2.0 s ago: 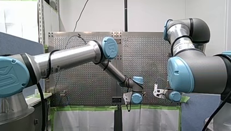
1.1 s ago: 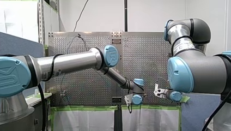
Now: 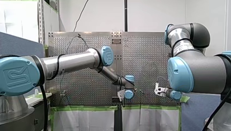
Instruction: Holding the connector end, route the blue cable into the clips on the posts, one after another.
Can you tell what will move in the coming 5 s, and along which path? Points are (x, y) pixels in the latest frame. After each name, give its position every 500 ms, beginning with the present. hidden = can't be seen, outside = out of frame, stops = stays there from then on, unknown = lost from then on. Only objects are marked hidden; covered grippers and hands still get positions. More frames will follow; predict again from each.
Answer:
robot's left gripper: (132, 90) (132, 90) (132, 93) (133, 95) (137, 91) (139, 97) (142, 96) (142, 95) (141, 95) (143, 91) (141, 83)

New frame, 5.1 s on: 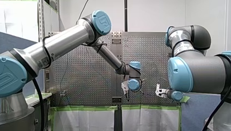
blue cable: (100, 74) (100, 74) (100, 74) (100, 74) (100, 74) (100, 73) (100, 72) (101, 69) stops
robot's left gripper: (140, 82) (134, 79) (128, 73) (121, 68) (118, 65) (114, 62) (109, 61) (104, 61) (102, 60) stops
robot's right gripper: (161, 93) (161, 93) (161, 93) (161, 93) (162, 93) (164, 91) (163, 86) (161, 72) (157, 69) stops

